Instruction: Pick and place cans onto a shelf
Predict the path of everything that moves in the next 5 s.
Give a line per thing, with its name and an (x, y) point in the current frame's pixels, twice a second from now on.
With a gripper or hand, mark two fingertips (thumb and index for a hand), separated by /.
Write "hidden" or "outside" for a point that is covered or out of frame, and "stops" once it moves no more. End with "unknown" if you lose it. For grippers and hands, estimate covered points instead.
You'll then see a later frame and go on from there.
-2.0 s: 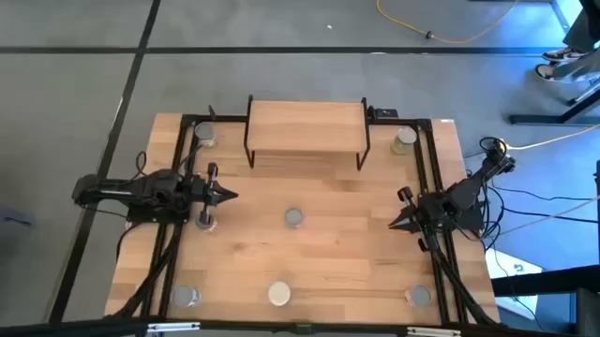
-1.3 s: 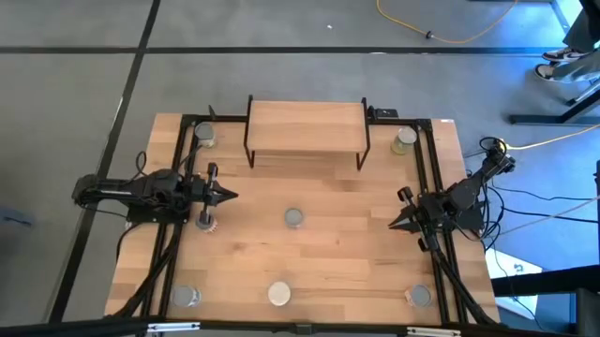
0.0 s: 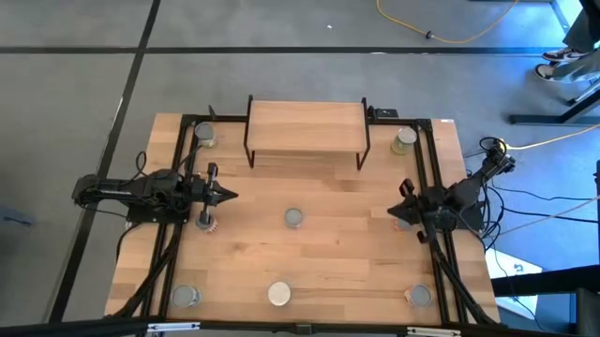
robot's left gripper: (238, 196)/(238, 196) (237, 188)/(237, 188) (231, 171)/(231, 171) (235, 168)/(235, 168) stops
robot's right gripper: (387, 210)/(387, 209) (398, 169)/(398, 169) (406, 156)/(406, 156) (416, 146)/(416, 146) (418, 137)/(419, 137) (405, 133)/(411, 133) (396, 134)/(403, 132) (399, 132)/(405, 131) (399, 134)/(405, 133) (397, 139)/(403, 137) (399, 139)/(400, 138)

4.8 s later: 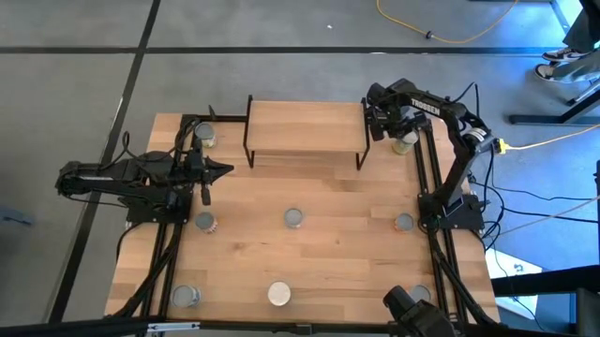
can with yellow-green label: (405, 141) (409, 132) (398, 114) (376, 90) (351, 93) hidden hidden hidden hidden hidden hidden
robot's right gripper: (399, 139)/(401, 138) (400, 131)/(400, 131) (407, 110)/(407, 110) (384, 88)/(384, 88) (357, 96)/(357, 96) (347, 105)/(347, 105) (349, 103)/(349, 103) (350, 104)/(350, 104) (362, 114)/(362, 114) (354, 111)/(354, 111) (354, 111)/(355, 110)

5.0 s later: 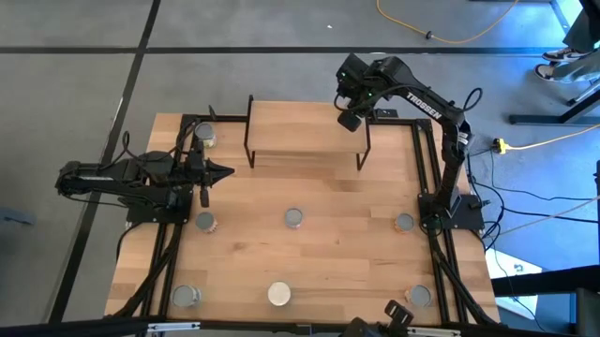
robot's left gripper: (236, 171)/(236, 171) (236, 171)/(236, 171) (236, 171)/(236, 171) (236, 171)/(236, 171) (236, 171)/(236, 171) (235, 167)/(235, 167) (231, 159)/(231, 159) (236, 191)/(236, 192) (257, 241)/(256, 245) (268, 279)/(267, 282) (279, 279)/(279, 282)
robot's right gripper: (354, 111)/(355, 110) (352, 108)/(353, 106) (346, 111)/(347, 109) (354, 124)/(354, 124) (357, 115)/(357, 115) (351, 124)/(351, 124) (348, 123)/(348, 123) (374, 116)/(374, 116) (389, 112)/(389, 112) stops

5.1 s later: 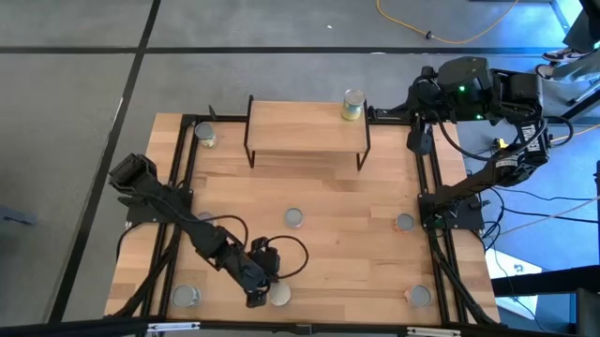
robot's right gripper: (388, 114)/(388, 113) (388, 114)/(388, 113) (388, 114)/(388, 113) (388, 114)/(388, 113) (384, 132)/(384, 131) (384, 138)/(384, 137) stops

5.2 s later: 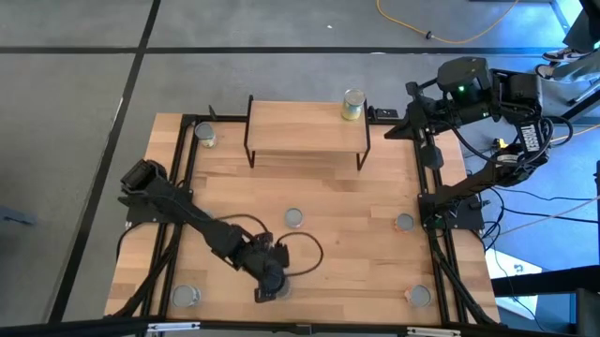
can with blue label: (279, 288) (280, 227) (289, 169) (295, 143) (301, 137) (287, 129) (284, 130) (285, 124) stops
robot's left gripper: (280, 273)/(280, 273) (276, 210)/(276, 210) (282, 149)/(282, 149) (294, 126)/(294, 126) (298, 122)/(298, 122) (283, 112)/(283, 112) (281, 112)/(281, 113) (282, 106)/(282, 108) (268, 126)/(268, 126) (270, 131)/(270, 131) (278, 125)/(278, 125)
robot's right gripper: (384, 138)/(384, 138) (385, 145)/(385, 145) (385, 146)/(385, 145) (376, 145)/(376, 145) (364, 130)/(364, 129) (363, 128)/(363, 128) (363, 128)/(363, 128) (363, 128)/(363, 128) (363, 128)/(363, 128) (365, 122)/(365, 122) (365, 122)/(365, 121)

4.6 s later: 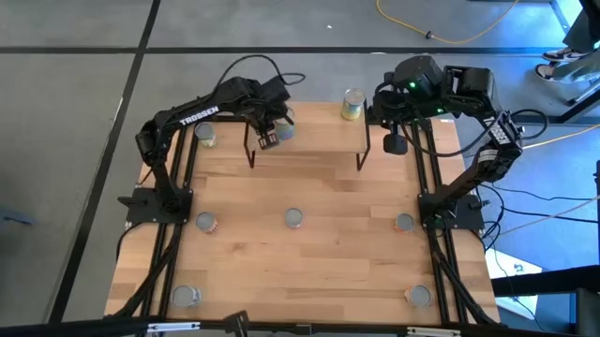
can with blue label: (285, 124) (289, 121) (293, 119) (299, 115) (304, 113) (307, 110) (311, 109) (314, 108) stops
human hand: outside outside outside outside (256, 335)/(262, 329) (251, 335)/(256, 329) (253, 333)/(261, 323) (255, 330)/(266, 317) (258, 330)/(270, 317) (261, 330)/(273, 317) (263, 332)/(275, 320)
robot's left gripper: (269, 128)/(269, 128) (281, 124)/(281, 124) (277, 128)/(277, 128) (289, 124)/(289, 124) (301, 122)/(301, 122) (292, 121)/(292, 121) (297, 111)/(297, 111) (305, 107)/(305, 107) (305, 121)/(305, 121) (311, 121)/(311, 121) (312, 111)/(312, 111)

